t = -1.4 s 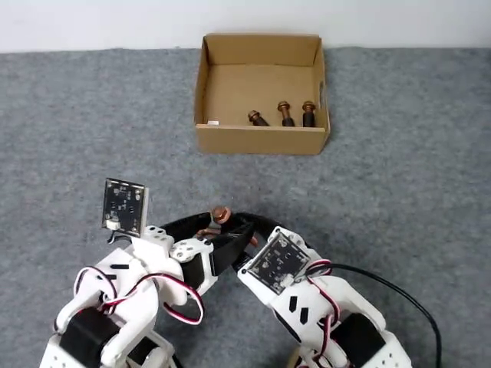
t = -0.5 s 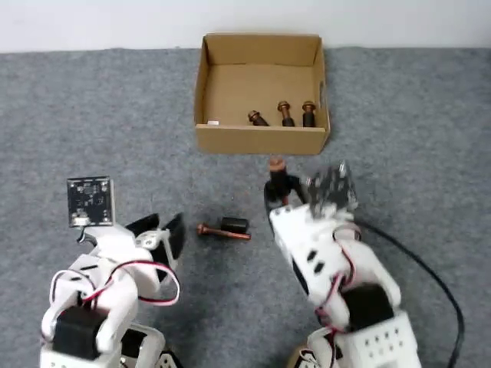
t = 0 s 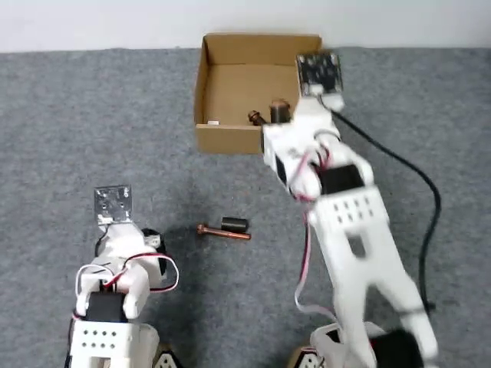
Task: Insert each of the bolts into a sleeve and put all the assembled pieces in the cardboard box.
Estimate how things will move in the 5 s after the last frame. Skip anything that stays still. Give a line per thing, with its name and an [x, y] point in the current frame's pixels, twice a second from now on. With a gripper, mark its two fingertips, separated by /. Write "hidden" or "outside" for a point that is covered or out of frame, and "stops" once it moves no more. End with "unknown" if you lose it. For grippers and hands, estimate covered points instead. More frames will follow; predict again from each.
left gripper: [147, 229]/[156, 232] [147, 229]/[156, 232] [146, 229]/[155, 232] [142, 228]/[151, 231] [132, 226]/[142, 229] [131, 226]/[140, 228] [131, 226]/[140, 228] [131, 226]/[140, 228] [131, 225]/[140, 228] [132, 218]/[142, 221] [142, 207]/[150, 209]
right gripper: [269, 125]/[290, 119] [270, 124]/[290, 119] [272, 123]/[291, 119] [266, 129]/[284, 125] [250, 146]/[268, 141] [227, 192]/[244, 184] [225, 223]/[239, 210] [229, 227]/[238, 215] [236, 214]/[246, 205] [261, 196]/[274, 189] [330, 191]/[346, 188]

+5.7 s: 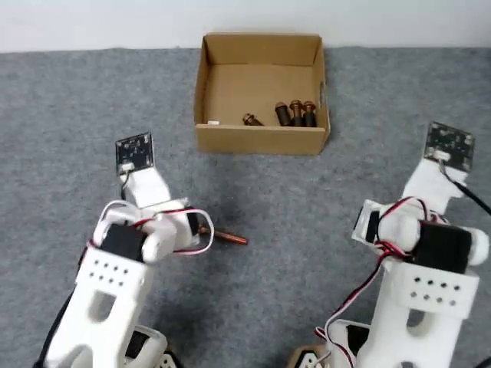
copper bolt: [222, 235] [222, 235] [222, 235] [220, 234] [215, 232] [209, 217] [202, 190] [197, 175] [214, 192] [231, 205] [236, 202]
black sleeve: hidden hidden hidden hidden hidden hidden [366, 223] [304, 226] [265, 233] [255, 233] [254, 232]
left gripper: [173, 212]/[189, 215] [192, 222]/[216, 224] [197, 235]/[220, 225] [204, 234]/[223, 227] [206, 226]/[219, 222] [197, 201]/[211, 198] [188, 168]/[202, 167] [183, 164]/[200, 162] [198, 180]/[217, 178] [215, 191]/[234, 190] [222, 186]/[240, 185]
right gripper: [381, 223]/[399, 225] [388, 232]/[406, 234] [388, 232]/[406, 234] [388, 232]/[406, 234] [388, 228]/[405, 230] [382, 219]/[403, 224] [351, 223]/[376, 228] [292, 228]/[314, 224] [255, 238]/[273, 228] [244, 238]/[262, 225] [243, 236]/[261, 223]

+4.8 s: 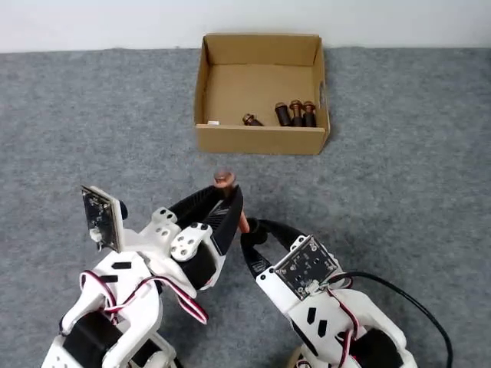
copper bolt: [234, 202] [239, 201] [236, 194] [237, 196] [242, 222] [251, 232] [279, 220] [308, 214] [306, 165] [284, 102] hidden
black sleeve: [255, 232] [254, 232] [253, 232] [253, 233] [254, 236] [253, 238] [278, 226] [305, 220] [305, 170] [284, 104] hidden
left gripper: [219, 187]/[238, 186] [225, 183]/[243, 184] [222, 176]/[240, 176] [223, 179]/[242, 180] [227, 211]/[249, 214] [215, 227]/[254, 243] [163, 217]/[178, 222] [144, 224]/[153, 227] stops
right gripper: [243, 236]/[261, 222] [243, 237]/[260, 224] [242, 237]/[259, 223] [242, 237]/[259, 224] [243, 240]/[259, 226] [243, 241]/[261, 224] [268, 224]/[290, 213] [296, 214]/[319, 211] [292, 167]/[316, 163] [272, 103]/[294, 100] [263, 101]/[285, 97]

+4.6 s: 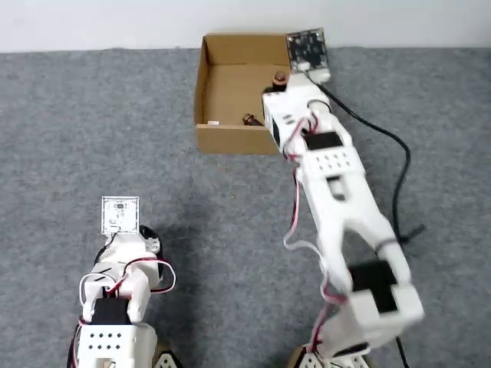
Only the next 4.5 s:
copper bolt: [279, 89] hidden hidden [239, 110] [233, 110] stops
black sleeve: [279, 91] hidden hidden [239, 116] [233, 116] stops
right gripper: [268, 90]/[289, 87] [262, 103]/[283, 100] [257, 116]/[277, 112] [255, 120]/[278, 115] [289, 120]/[312, 116] [312, 147]/[332, 144] [332, 181]/[349, 179] [353, 214]/[366, 214] [352, 213]/[362, 214] [336, 236]/[344, 236]

